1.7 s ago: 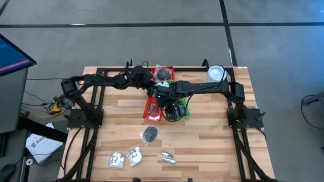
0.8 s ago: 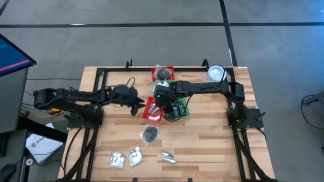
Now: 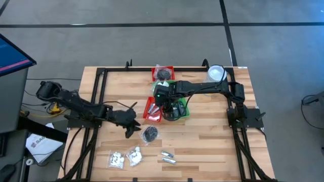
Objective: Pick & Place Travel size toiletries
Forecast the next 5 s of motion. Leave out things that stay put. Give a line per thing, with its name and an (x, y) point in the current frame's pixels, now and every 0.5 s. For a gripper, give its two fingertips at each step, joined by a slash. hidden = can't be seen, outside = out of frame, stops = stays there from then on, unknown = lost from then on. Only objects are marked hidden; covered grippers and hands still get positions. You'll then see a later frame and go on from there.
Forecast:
robot's left gripper: (141, 125)/(141, 129) (140, 127)/(141, 131) (141, 130)/(142, 134) (141, 131)/(142, 136) (141, 133)/(142, 137) (141, 133)/(141, 133) (142, 134)/(142, 135) stops
robot's right gripper: (164, 112)/(164, 108) (163, 112)/(163, 108) (162, 112)/(162, 108) (162, 112)/(162, 108) (162, 112)/(162, 108) (162, 112)/(161, 108) (161, 130)/(160, 126) (161, 136)/(159, 132) (158, 140)/(156, 137) (157, 139)/(155, 134) (160, 136)/(158, 128)

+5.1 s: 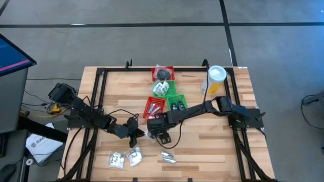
black item in clear bag: (152, 134) (153, 134) (153, 134) (153, 134) (153, 134) (151, 135) (151, 135) (152, 137) (153, 131) (155, 114) (157, 97)
robot's right gripper: (160, 135)/(158, 127) (163, 135)/(162, 127) (163, 134)/(162, 126) (163, 132)/(162, 124) (163, 134)/(162, 126) (163, 136)/(162, 128) (161, 134)/(161, 129) (164, 133)/(164, 133) (162, 130)/(162, 130) (163, 110)/(163, 110) (166, 90)/(166, 90)

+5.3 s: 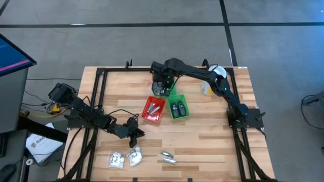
black item in clear bag: (158, 88) (160, 76) (161, 74) (162, 73) stops
robot's right gripper: (167, 86)/(167, 86) (167, 76)/(167, 76) (169, 75)/(169, 75) (169, 71)/(169, 71) (170, 74)/(170, 73) (171, 76)/(173, 73) (167, 88)/(169, 84) (161, 117)/(160, 113) (167, 123)/(167, 120) (173, 136)/(173, 133) (169, 149)/(169, 146)

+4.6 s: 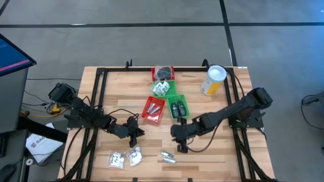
robot's right gripper: (172, 140)/(172, 137) (168, 151)/(168, 148) (167, 155)/(167, 152) (166, 156)/(166, 152) (163, 157)/(163, 152) (164, 155)/(164, 152) (165, 153)/(165, 152) (164, 146)/(164, 145) (166, 136)/(166, 135) (167, 127)/(167, 125) (165, 115)/(166, 113)

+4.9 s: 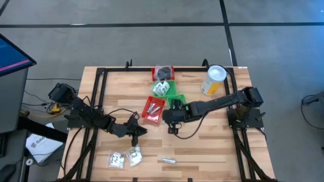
robot's left gripper: (147, 131)/(147, 132) (148, 123)/(149, 124) (148, 122)/(148, 124) (148, 122)/(148, 124) (148, 122)/(148, 124) (148, 122)/(148, 124) (148, 122)/(148, 124) (148, 125)/(148, 126) (149, 126)/(149, 128) stops
robot's right gripper: (166, 117)/(167, 116) (160, 111)/(160, 110) (155, 111)/(155, 110) (157, 109)/(157, 108) (154, 107)/(155, 104) (154, 109)/(155, 106) (159, 132)/(158, 128) (166, 153)/(166, 149) (174, 165)/(174, 160) (177, 163)/(177, 159) (174, 167)/(175, 161)

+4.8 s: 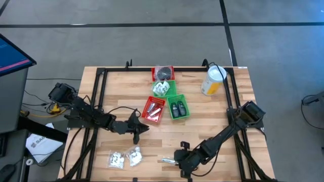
small silver toiletry tube: (169, 161) (168, 161) (167, 162) (167, 163) (165, 162) (169, 163) (167, 154) (163, 141) (158, 131) (152, 128) (149, 127)
robot's right gripper: (176, 165)/(176, 160) (173, 167)/(173, 160) (174, 166)/(174, 160) (171, 167)/(172, 161) (172, 165)/(173, 163) (173, 163)/(173, 161) (171, 154)/(171, 153) (167, 142)/(167, 140) (162, 134)/(162, 132) (156, 131)/(156, 129) (153, 129)/(153, 127)

